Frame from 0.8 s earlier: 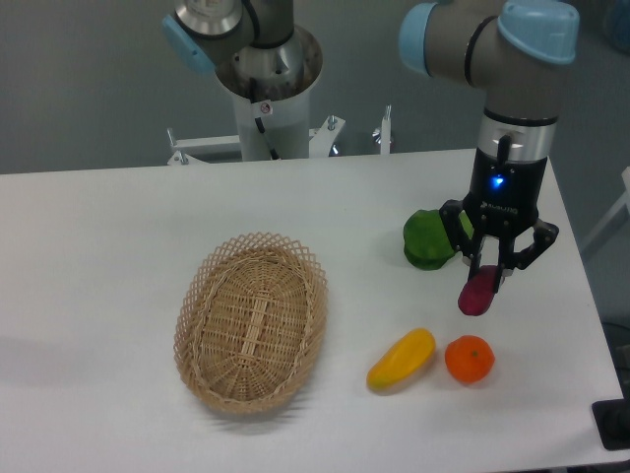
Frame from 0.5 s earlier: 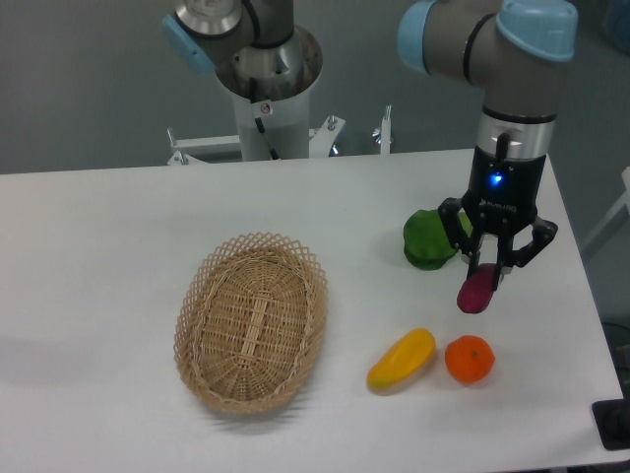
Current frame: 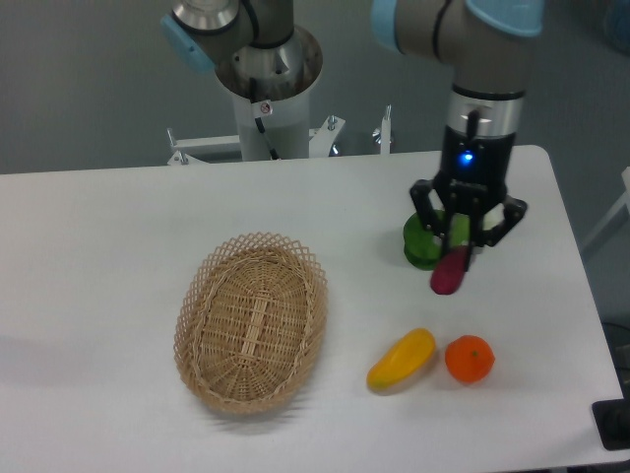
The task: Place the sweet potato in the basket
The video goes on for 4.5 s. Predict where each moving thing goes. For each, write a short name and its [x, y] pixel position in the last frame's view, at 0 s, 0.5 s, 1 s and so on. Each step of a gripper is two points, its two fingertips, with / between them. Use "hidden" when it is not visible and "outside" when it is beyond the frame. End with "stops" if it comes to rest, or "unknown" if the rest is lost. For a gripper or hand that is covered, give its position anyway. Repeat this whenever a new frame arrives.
purple sweet potato: [451, 269] [344, 293] [268, 318] [240, 331] [236, 332] [241, 332] stops
gripper: [468, 266]/[444, 260] [363, 276]/[341, 270] [274, 321]/[256, 315] [253, 327]/[237, 319] [249, 328]/[232, 319] [267, 333]/[224, 311] [321, 355]/[267, 337] [432, 319]/[371, 298] [495, 284]/[435, 258] [512, 274]/[452, 247]

